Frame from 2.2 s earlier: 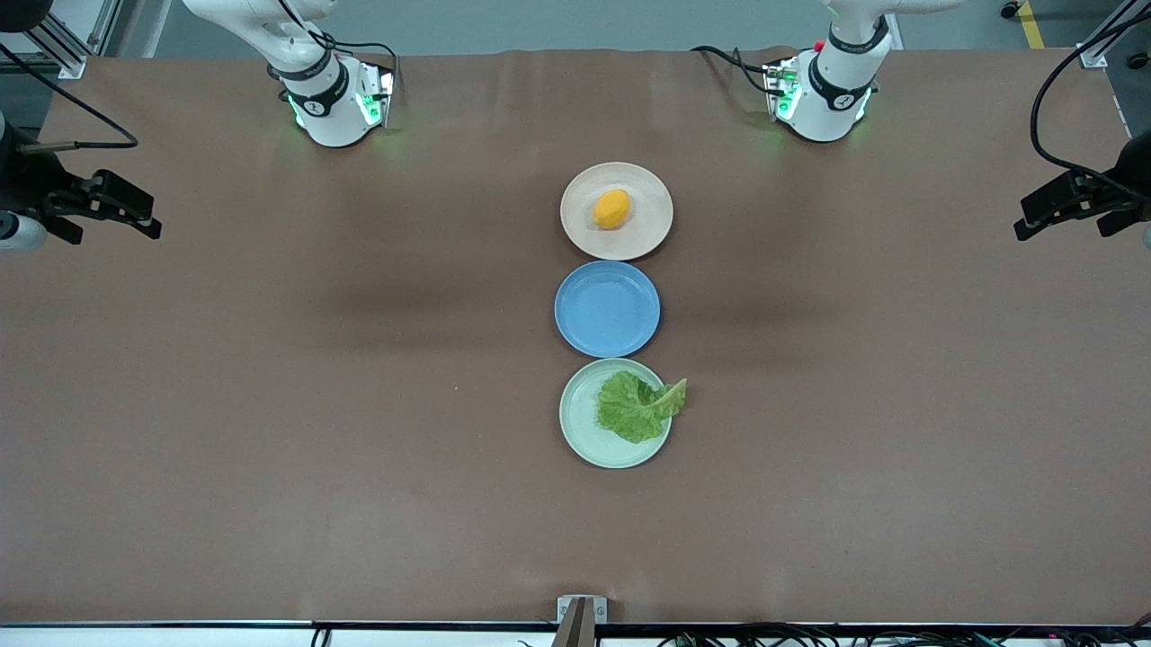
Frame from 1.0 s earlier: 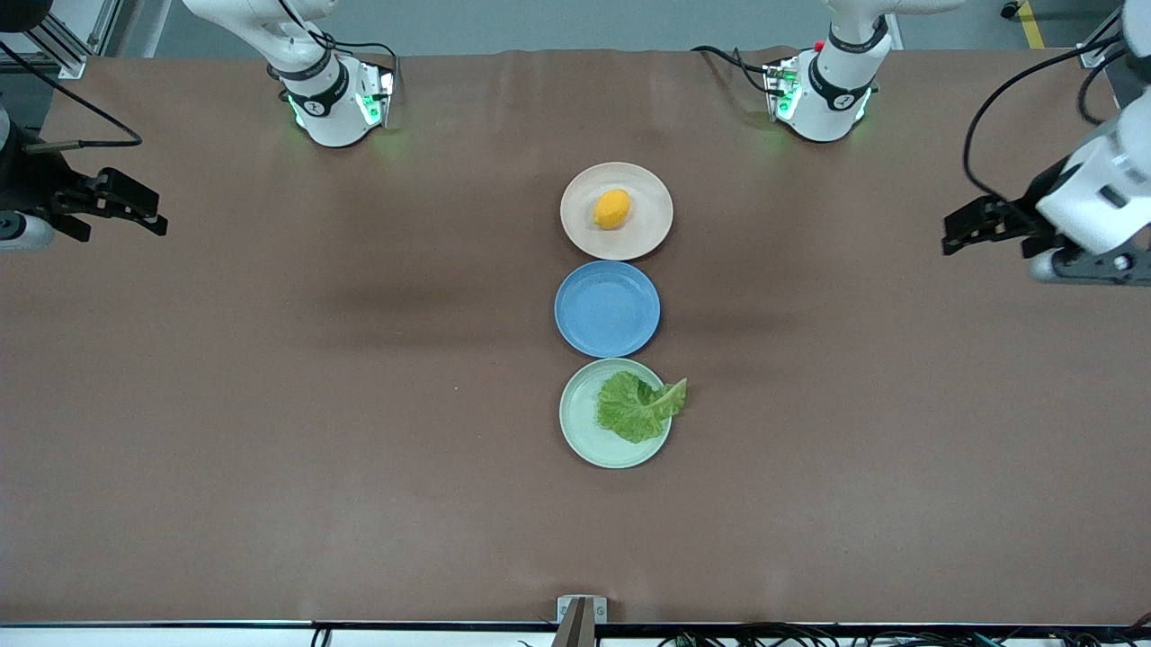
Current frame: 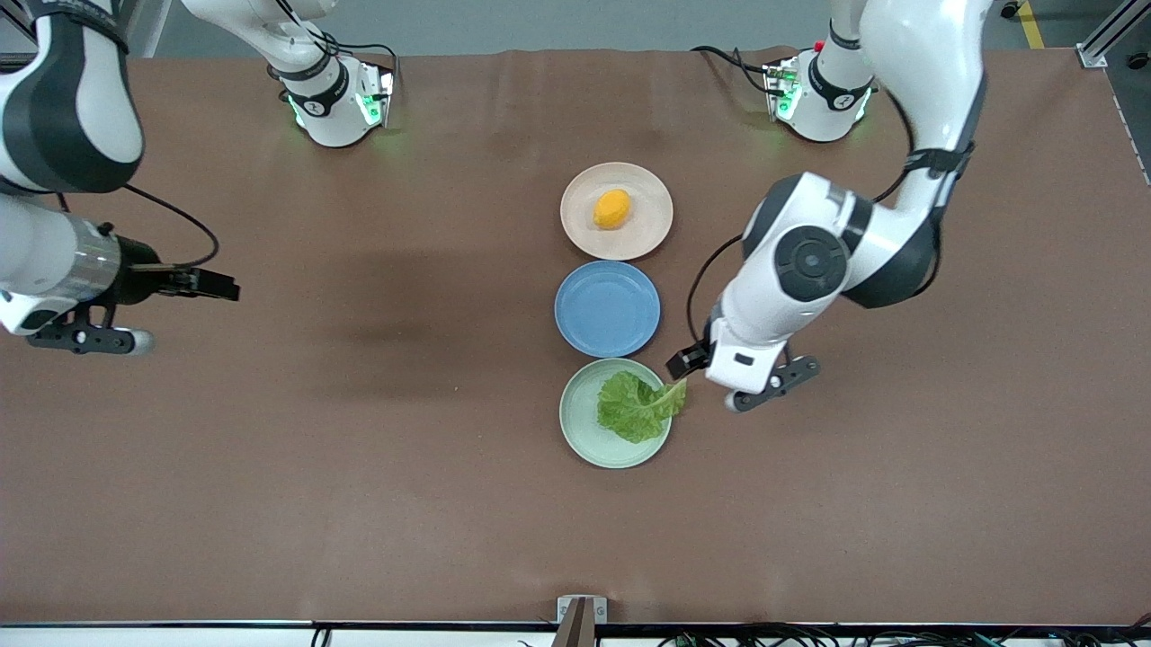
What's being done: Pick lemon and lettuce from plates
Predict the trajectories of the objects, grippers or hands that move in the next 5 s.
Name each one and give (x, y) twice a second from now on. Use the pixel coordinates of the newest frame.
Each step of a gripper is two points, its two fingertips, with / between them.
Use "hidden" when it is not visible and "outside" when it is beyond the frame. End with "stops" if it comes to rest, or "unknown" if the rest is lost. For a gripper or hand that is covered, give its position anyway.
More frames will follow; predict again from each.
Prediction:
yellow lemon: (611, 208) (611, 208) (611, 208) (611, 209) (611, 211) (610, 213) (593, 224) (551, 249) (428, 313) (343, 346) (327, 349)
green lettuce leaf: (638, 406) (638, 407) (637, 408) (636, 408) (635, 409) (635, 411) (635, 415) (638, 422) (678, 423) (757, 401) (795, 373)
robot's left gripper: (685, 370)/(734, 345) (631, 413)/(664, 376) (617, 416)/(644, 377) (618, 415)/(645, 378) (619, 414)/(644, 380) (619, 409)/(638, 383) (623, 403)/(631, 392) (624, 406)/(625, 404) (662, 417)/(663, 414) (752, 382)/(754, 380) (793, 348)/(794, 346)
robot's right gripper: (173, 289)/(232, 292) (348, 246)/(402, 268) (500, 194)/(546, 218) (566, 185)/(605, 207) (582, 192)/(619, 213) (596, 202)/(630, 223) (597, 214)/(620, 229) (544, 237)/(575, 250) (408, 311)/(442, 318) (322, 346)/(355, 347) (305, 349)/(336, 349)

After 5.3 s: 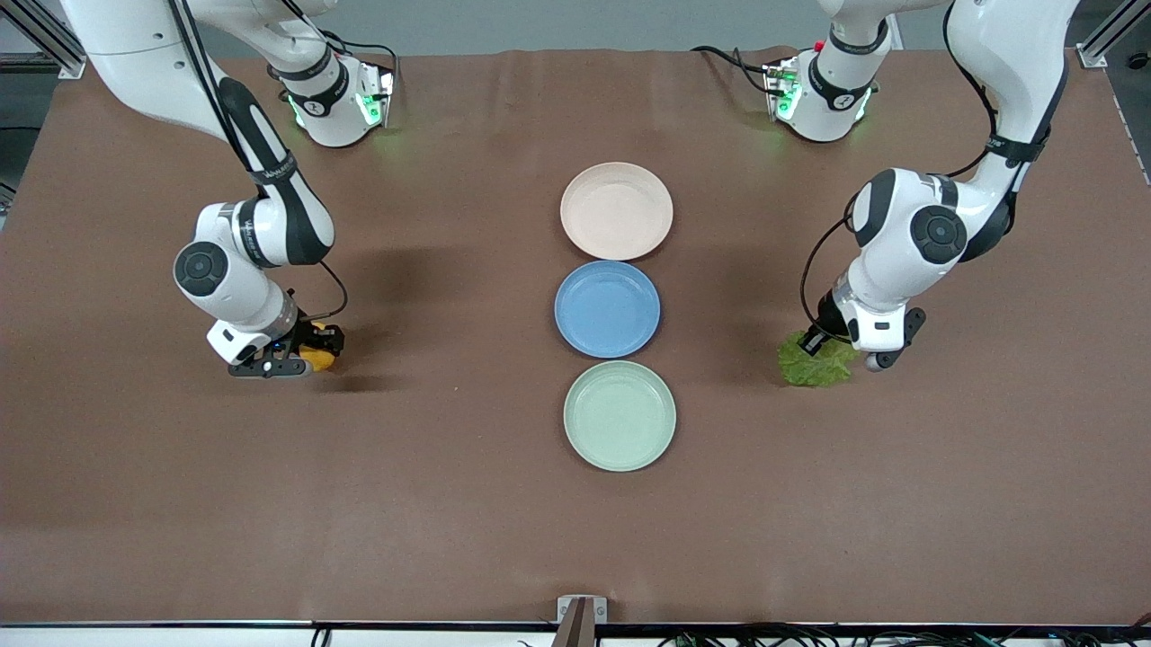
robot's left gripper: (805, 344)/(807, 342) (809, 340)/(811, 338) (812, 349)/(823, 339) (838, 345)/(878, 320) (915, 303)/(970, 291) (997, 245)/(1063, 233) (1047, 229)/(1118, 218) (1043, 229)/(1118, 222) (1041, 231)/(1115, 224) (1039, 232)/(1113, 226) (1029, 234)/(1103, 229)
robot's right gripper: (302, 352)/(333, 351) (308, 351)/(339, 350) (298, 353)/(344, 351) (263, 350)/(314, 347) (164, 321)/(225, 321) (96, 304)/(161, 307) (104, 307)/(169, 308) (106, 296)/(174, 293) (94, 274)/(163, 271) (82, 239)/(153, 236) (69, 237)/(142, 234)

